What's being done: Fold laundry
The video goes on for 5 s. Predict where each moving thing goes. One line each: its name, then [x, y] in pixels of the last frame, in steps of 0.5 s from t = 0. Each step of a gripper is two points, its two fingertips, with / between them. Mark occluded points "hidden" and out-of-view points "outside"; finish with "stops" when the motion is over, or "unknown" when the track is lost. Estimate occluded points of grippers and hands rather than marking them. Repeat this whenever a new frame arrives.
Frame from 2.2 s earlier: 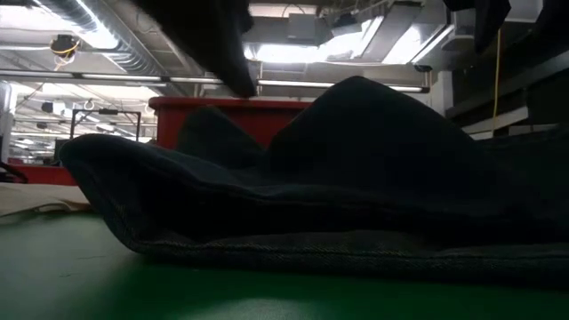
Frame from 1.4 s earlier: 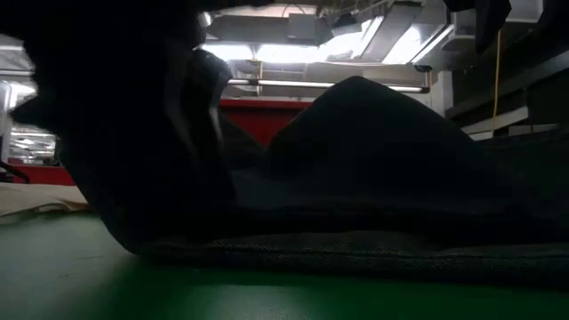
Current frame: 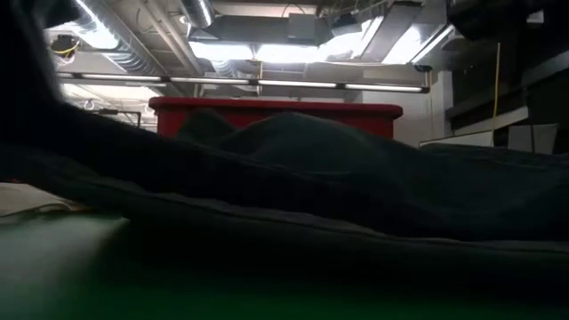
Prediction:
dark blue jeans: [307, 191] [296, 208] [293, 212] [293, 213] [271, 197] [258, 200] [256, 200] stops
left gripper: [43, 129]/[64, 122] [7, 145]/[26, 137] [68, 163]/[109, 159] [100, 204]/[126, 194] [71, 112]/[88, 105] outside outside outside outside outside outside
right gripper: [507, 80]/[565, 71] [526, 130]/[567, 123] [534, 139]/[567, 133] [535, 139]/[567, 133] [535, 139]/[567, 133] [527, 129]/[567, 126] [565, 162]/[567, 160] [567, 195]/[567, 190] [567, 218]/[567, 214] [567, 234]/[567, 231] [567, 207]/[567, 205]

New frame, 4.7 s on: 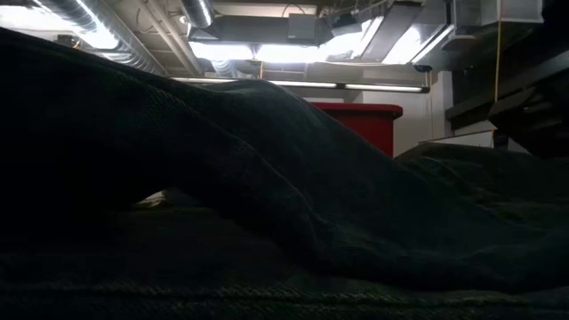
dark blue jeans: [254, 197] [252, 197] [260, 208] [265, 215] stops
left gripper: outside outside outside outside [212, 38]/[234, 41] [195, 64]/[220, 64] [168, 108]/[198, 103] [145, 145]/[178, 136] [139, 161]/[170, 151] [135, 172]/[164, 161] [137, 173]/[162, 164]
right gripper: [567, 244]/[567, 242] [567, 182]/[567, 180] outside outside [529, 89]/[567, 80] [510, 101]/[550, 94] [479, 120]/[517, 117] [453, 141]/[492, 141] [452, 169]/[492, 165] [450, 186]/[490, 180] [448, 187]/[488, 181]

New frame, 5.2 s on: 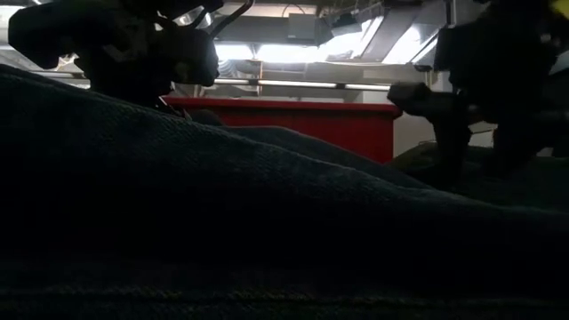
dark blue jeans: [265, 216] [271, 226] [271, 224] [271, 224] [271, 224] [271, 224] [283, 231] [286, 234] stops
left gripper: [138, 173]/[160, 165] [123, 179]/[135, 175] [124, 179]/[137, 175] [116, 178]/[142, 170] [149, 122]/[170, 99] [47, 74]/[83, 67] [4, 173]/[12, 163] [0, 211]/[0, 203] [0, 204]/[0, 197] [0, 192]/[0, 185] [0, 183]/[0, 174]
right gripper: [447, 187]/[487, 180] [440, 179]/[454, 177] [435, 170]/[448, 168] [433, 170]/[478, 164] [442, 114]/[485, 113] [498, 107]/[551, 102] [540, 191]/[567, 185] [559, 226]/[567, 221] [553, 225]/[564, 222] [543, 221]/[559, 218] [538, 219]/[562, 215]

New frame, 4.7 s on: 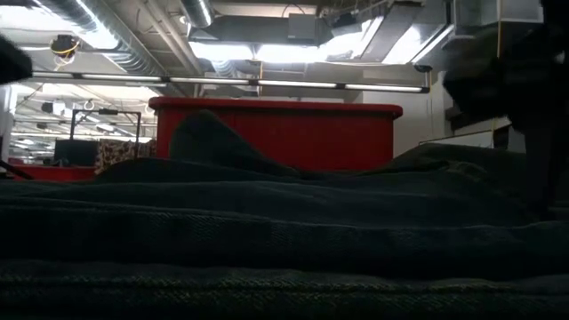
dark blue jeans: [286, 236] [286, 237] [286, 237] [286, 237] [286, 237] [286, 237] [286, 237] [285, 232] [282, 225] stops
left gripper: [0, 187]/[0, 180] [0, 180]/[0, 169] [67, 95]/[80, 83] [183, 83]/[201, 78] [224, 145]/[240, 146] [213, 171]/[229, 174] [204, 180]/[217, 180] [189, 105]/[200, 103] [172, 42]/[182, 39] [162, 28]/[172, 25] [159, 32]/[169, 28]
right gripper: [539, 219]/[557, 217] [538, 219]/[565, 214] [487, 116]/[535, 112] [450, 45]/[508, 49] [450, 44]/[504, 53] [450, 44]/[504, 53] [450, 44]/[504, 53] [437, 45]/[488, 51] [359, 40]/[390, 51] [282, 59]/[295, 74] [256, 90]/[266, 102]

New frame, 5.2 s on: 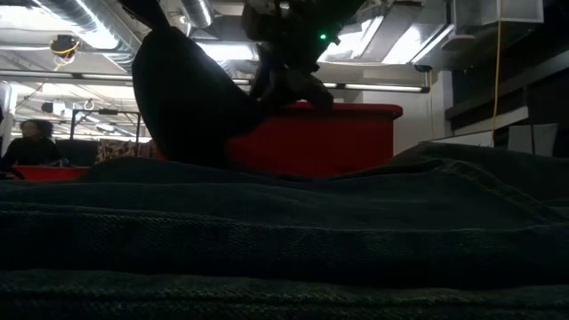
left gripper: [158, 33]/[168, 29] [155, 38]/[164, 34] [153, 30]/[162, 27] [153, 13]/[163, 9] [154, 10]/[163, 6] [168, 1]/[178, 1] outside outside outside outside outside
right gripper: [252, 100]/[264, 110] [214, 50]/[224, 57] [192, 20]/[200, 26] outside outside outside outside outside outside outside [201, 0]/[212, 7]

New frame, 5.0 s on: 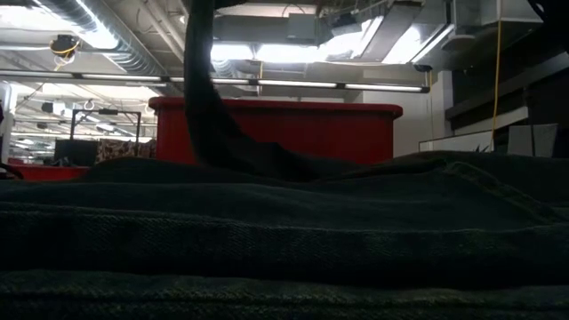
left gripper: outside outside outside [214, 62]/[224, 65] [163, 112]/[174, 109] [157, 110]/[168, 108] [147, 112]/[158, 111] [138, 115]/[149, 114] [127, 123]/[145, 118] [117, 130]/[140, 122] [122, 157]/[142, 146]
right gripper: [201, 0]/[212, 7] outside outside [349, 57]/[373, 51] [353, 116]/[386, 118] [345, 161]/[375, 165] [340, 159]/[357, 161] [330, 145]/[337, 146] [304, 81]/[312, 85] [278, 17]/[286, 23] [278, 18]/[286, 24]

